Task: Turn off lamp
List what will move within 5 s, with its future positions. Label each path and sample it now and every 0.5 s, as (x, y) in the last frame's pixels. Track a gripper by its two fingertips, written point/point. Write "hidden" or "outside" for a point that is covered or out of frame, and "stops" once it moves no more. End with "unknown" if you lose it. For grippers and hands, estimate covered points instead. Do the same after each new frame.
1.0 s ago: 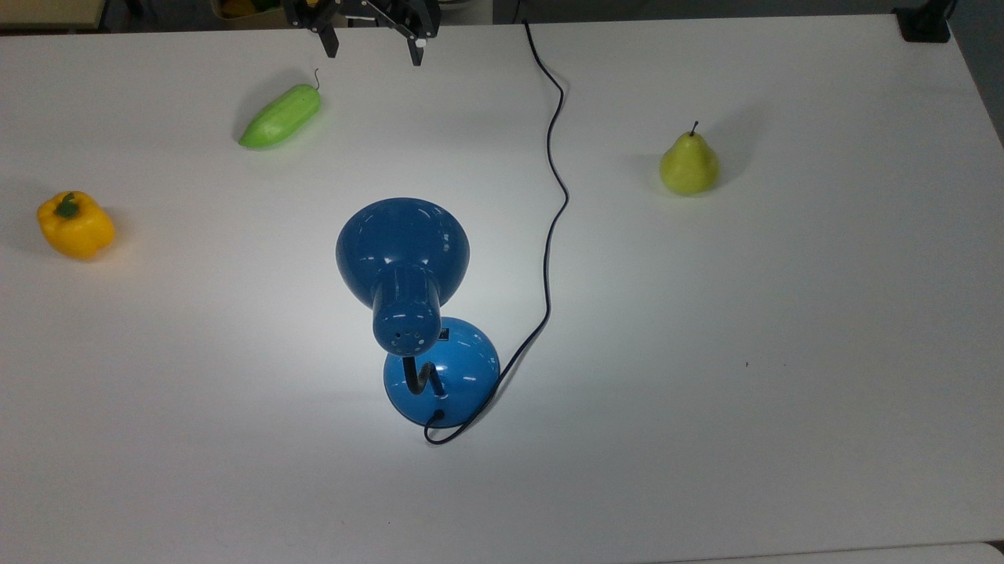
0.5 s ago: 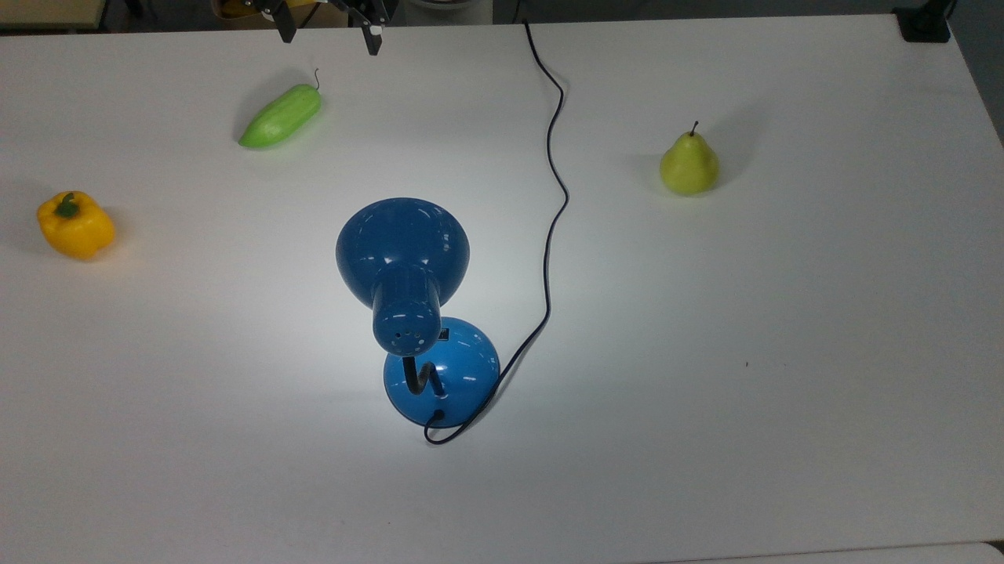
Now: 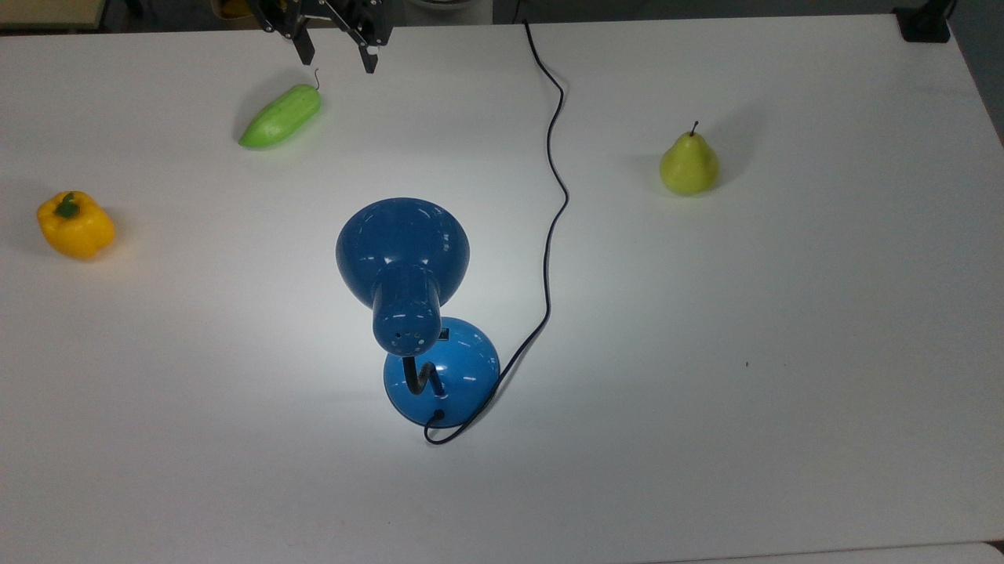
gripper: (312, 63)/(371, 69) (347, 89)/(347, 89) (354, 140)/(355, 140) (365, 177)/(365, 177) (406, 237)/(407, 237) (429, 280)/(429, 280) (440, 304)/(441, 304) (443, 324)/(444, 324) (449, 328)/(450, 328) (453, 329)/(453, 329) (461, 317)/(462, 317)

